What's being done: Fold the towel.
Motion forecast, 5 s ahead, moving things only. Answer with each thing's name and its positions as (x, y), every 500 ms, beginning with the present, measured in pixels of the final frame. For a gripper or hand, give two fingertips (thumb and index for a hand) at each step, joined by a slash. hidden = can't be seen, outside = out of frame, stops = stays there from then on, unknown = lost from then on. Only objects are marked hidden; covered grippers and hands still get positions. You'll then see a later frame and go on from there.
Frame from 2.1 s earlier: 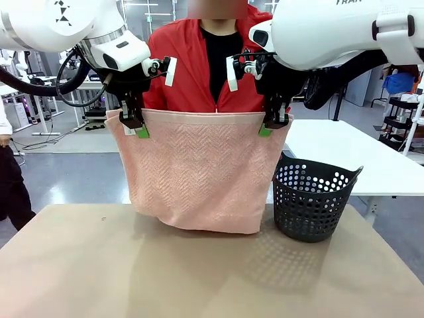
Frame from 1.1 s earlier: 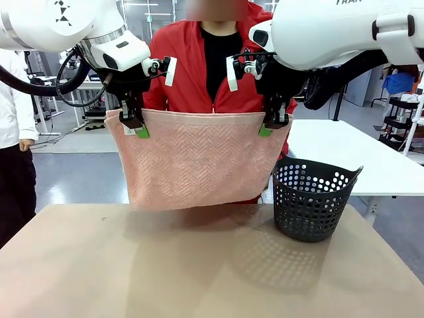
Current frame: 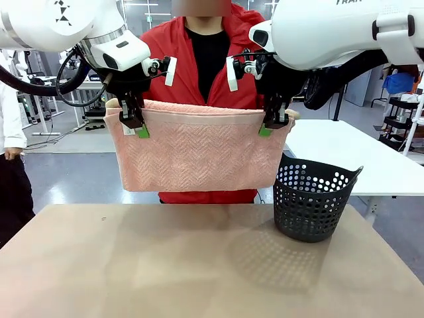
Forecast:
pink towel: (199, 147) (199, 150) (199, 153) (199, 152) (200, 151) (200, 148) (189, 198) (180, 239) (189, 240) (201, 240) (210, 239)
hand on the left: (119, 102)/(115, 111) (119, 106)/(105, 116) (119, 109)/(122, 117) (119, 109)/(123, 117) (117, 111)/(124, 121) (114, 115)/(127, 127) (116, 177)/(110, 187) (123, 233)/(100, 243) (154, 227)/(142, 233) (187, 213)/(189, 211) (219, 210)/(223, 215)
hand on the right: (284, 111)/(289, 120) (287, 110)/(311, 134) (286, 114)/(280, 125) (286, 113)/(280, 125) (284, 115)/(280, 126) (276, 107)/(268, 116) (256, 175)/(255, 186) (238, 232)/(247, 247) (235, 230)/(248, 244) (233, 225)/(244, 234) (237, 217)/(244, 227)
robot's left gripper: (146, 136)/(146, 135) (146, 136)/(146, 135) (146, 136)/(146, 135) (145, 138)/(147, 132) (142, 138)/(146, 120) (115, 100)/(115, 79) (27, 83)/(16, 70) (15, 95)/outside stops
robot's right gripper: (263, 134)/(263, 135) (263, 134)/(263, 135) (263, 133)/(263, 135) (263, 132)/(263, 136) (265, 115)/(268, 140) (300, 75)/(299, 100) (407, 59)/(391, 73) (419, 71)/(395, 79) stops

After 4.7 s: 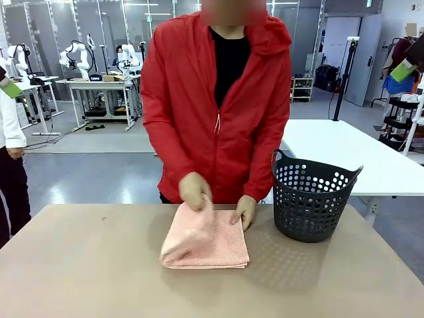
pink towel: (205, 240) (213, 238) (211, 238) (201, 264) (199, 269) stops
black perforated basket: (312, 198) (312, 198) (312, 198) (312, 198) (312, 198) (312, 198) (312, 198) (311, 187) (324, 150) (331, 126) (339, 127)
hand on the left: (200, 208)/(208, 202) (232, 212)/(233, 224) (193, 189)/(191, 196) (174, 189)/(172, 196) (158, 197)/(154, 204) (149, 205)/(143, 213) (161, 205)/(156, 214) (192, 203)/(187, 210) (247, 192)/(242, 198) (284, 184)/(278, 188) (289, 182)/(281, 187)
hand on the right: (233, 223)/(243, 230) (239, 213)/(244, 226) (229, 213)/(241, 224) (224, 238)/(236, 247) (233, 220)/(240, 226) (249, 191)/(252, 194) (282, 162)/(294, 160) (292, 161)/(299, 158) (303, 135)/(306, 139) (310, 111)/(311, 121) (319, 111)/(317, 129)
robot's left gripper: (14, 96)/outside (14, 96)/outside (14, 96)/outside (14, 96)/outside (14, 96)/outside (14, 96)/outside (23, 106)/(6, 97) (71, 182)/(53, 182) (114, 224)/(97, 230) (148, 236)/(133, 245) (167, 248)/(153, 259)

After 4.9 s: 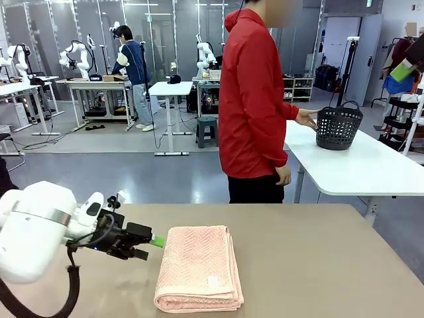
pink towel: (199, 269) (199, 269) (200, 269) (201, 268) (184, 267) (134, 265) (87, 263) (72, 262) (56, 261) (50, 261) (50, 262)
hand on the left: (290, 181)/(282, 185) (285, 187)/(278, 191) (285, 194)/(278, 199) (282, 195)/(275, 200) (279, 181)/(273, 186) (276, 171)/(270, 176) (271, 178)/(264, 182) (276, 178)/(269, 183) (280, 179)/(273, 183) stops
robot's left gripper: (164, 245)/(149, 255) (178, 256)/(165, 269) (182, 265)/(182, 265) (182, 263)/(180, 265) (173, 260)/(171, 262) (120, 258)/(118, 260) (54, 252)/(53, 254) (33, 248)/(25, 254) (32, 244)/(21, 252) (24, 234)/(9, 245) (25, 236)/(10, 248)

